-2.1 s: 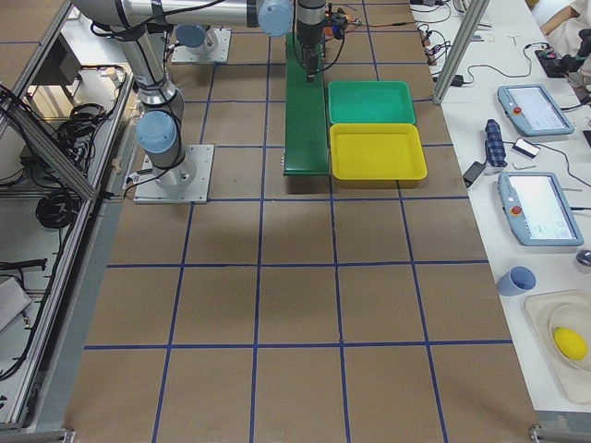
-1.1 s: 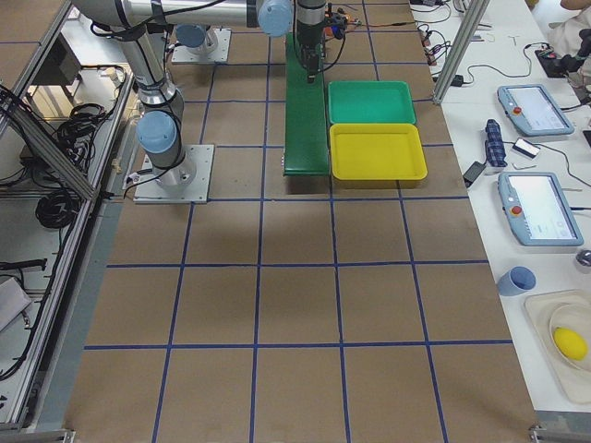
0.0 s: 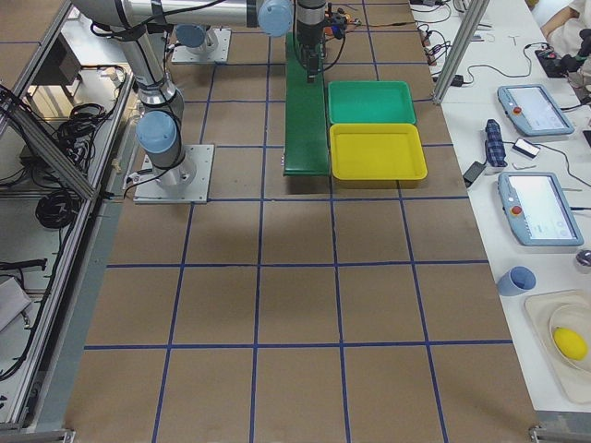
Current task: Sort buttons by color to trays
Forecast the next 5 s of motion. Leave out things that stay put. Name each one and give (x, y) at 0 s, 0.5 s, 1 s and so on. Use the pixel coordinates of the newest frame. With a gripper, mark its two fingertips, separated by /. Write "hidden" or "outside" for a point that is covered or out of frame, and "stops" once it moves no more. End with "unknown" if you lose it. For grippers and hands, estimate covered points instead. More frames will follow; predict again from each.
robot's left gripper: outside outside outside outside outside/(331, 7) (332, 8)/(331, 19) (331, 15)/(330, 25) (330, 20)/(330, 25) (332, 10)/(332, 16) (322, 6)/(322, 12) (312, 18)/(311, 23)

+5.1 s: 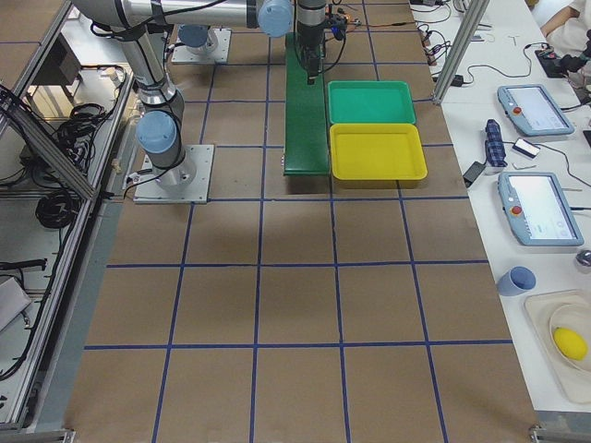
robot's left gripper: (311, 19)/(310, 24) (307, 24)/(306, 30) (307, 23)/(306, 31) (312, 5)/(310, 16) outside outside outside/(314, 7) (321, 7)/(315, 16) (320, 15)/(316, 20) (320, 9)/(317, 14) (320, 7)/(319, 12)

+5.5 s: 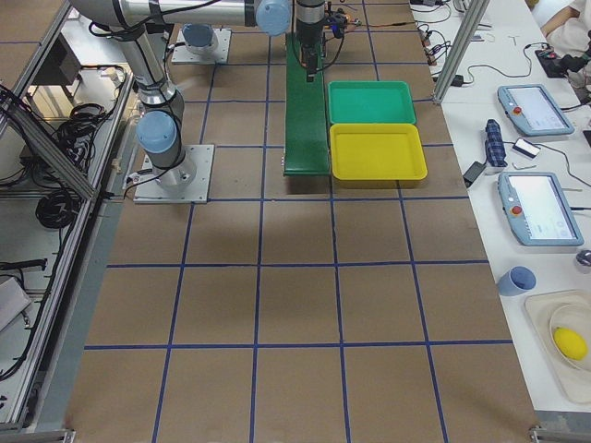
plain orange cylinder: hidden hidden hidden (306, 65) (306, 66) (306, 69) (306, 72) (306, 74) (306, 76) (306, 78) (306, 81)
robot's left gripper: (311, 19)/(311, 24) (301, 28)/(301, 33) (299, 30)/(299, 36) (309, 15)/(309, 25) (332, 1)/(335, 11) (338, 8)/(342, 18) (337, 15)/(342, 24) (335, 17)/(338, 26) (338, 15)/(341, 25) (340, 17)/(343, 27) (340, 22)/(342, 27)

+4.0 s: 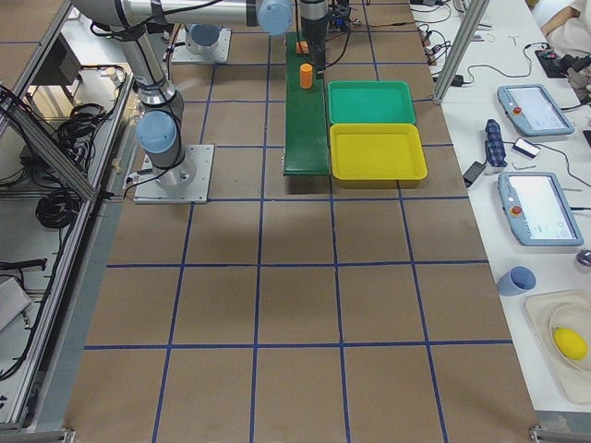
plain orange cylinder: (306, 76) (306, 78) (306, 81) (306, 83) (306, 85) (307, 88) (307, 91) (307, 94) (307, 97) (307, 99) (307, 102)
orange cylinder with white print: (306, 47) (306, 50) (306, 52) (306, 54) (306, 56) (306, 58) (306, 61) (307, 63) (307, 66) (307, 68) (307, 71)
robot's left gripper: (337, 15)/(341, 25) (340, 17)/(343, 27) (340, 21)/(342, 27) (341, 18)/(342, 23) (334, 16)/(334, 19) (312, 24)/(311, 28) (304, 30)/(303, 33) (303, 32)/(302, 36) (308, 20)/(305, 29) outside/(321, 9) (324, 4)/(327, 13)

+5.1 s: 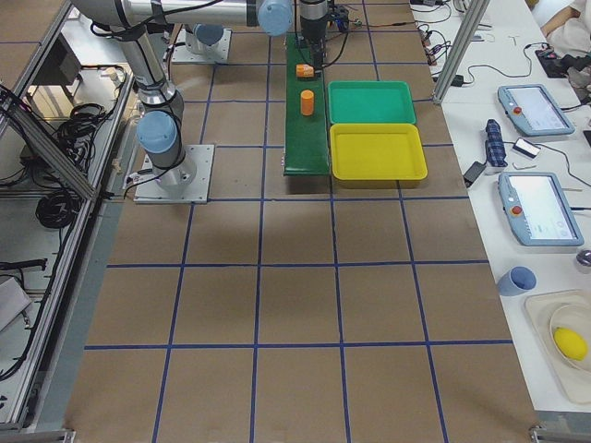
plain orange cylinder: (307, 102) (307, 104) (307, 106) (307, 109) (307, 112) (307, 116) (307, 119) (307, 123) (307, 126) (308, 129) (308, 133)
orange cylinder with white print: (307, 71) (307, 72) (307, 73) (307, 76) (307, 79) (307, 82) (307, 85) (307, 88) (307, 91) (307, 94) (307, 96)
yellow push button with black body: (304, 42) (304, 43) (304, 45) (304, 47) (304, 50) (304, 53) (304, 55) (304, 57) (304, 60) (304, 62) (304, 65)
robot's left gripper: (324, 5)/(328, 15) (325, 12)/(329, 22) (326, 20)/(328, 27) (328, 15)/(330, 20) (326, 10)/(326, 15) (313, 25)/(311, 29) (308, 31)/(306, 35) (305, 33)/(303, 37) (307, 28)/(304, 36) (319, 7)/(317, 17) (321, 8)/(327, 17)

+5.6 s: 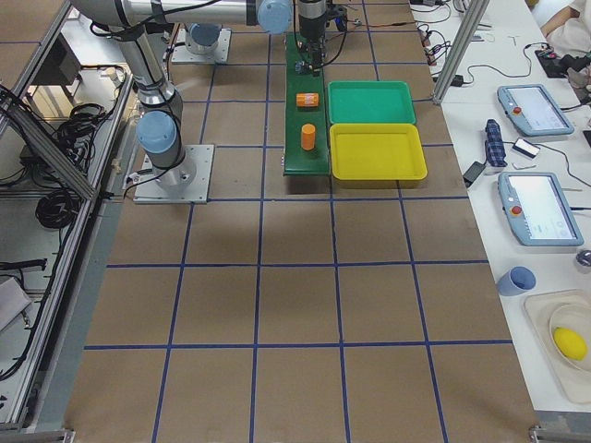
plain orange cylinder: (308, 137) (308, 140) (308, 144) (308, 147) (308, 150) (309, 154) (309, 159) (309, 165) (309, 181) (309, 193) (309, 193)
orange cylinder with white print: (307, 100) (307, 103) (307, 106) (307, 109) (307, 112) (308, 115) (308, 118) (308, 121) (308, 123) (308, 126) (308, 129)
yellow push button with black body: (304, 67) (304, 70) (305, 73) (305, 76) (305, 78) (305, 80) (305, 83) (305, 86) (305, 88) (305, 89) (305, 92)
yellow push button with black body: (306, 45) (306, 48) (306, 50) (306, 53) (306, 55) (306, 57) (306, 60) (307, 62) (307, 64) (307, 66) (307, 69)
robot's left gripper: (315, 20)/(325, 28) (315, 25)/(325, 33) (314, 28)/(325, 36) (309, 31)/(319, 40) (312, 32)/(319, 38) (319, 24)/(323, 29) (329, 11)/(331, 16) (323, 30)/(322, 34) (316, 34)/(314, 38) (312, 35)/(309, 39) (316, 27)/(310, 36)
robot's right gripper: (312, 59)/(316, 76) (312, 59)/(316, 76) (312, 59)/(316, 76) (312, 59)/(316, 76) (307, 59)/(312, 76) (308, 59)/(313, 76) (310, 57)/(315, 74) (308, 57)/(312, 74) (311, 65)/(315, 82) (322, 70)/(325, 86) (316, 77)/(319, 92)

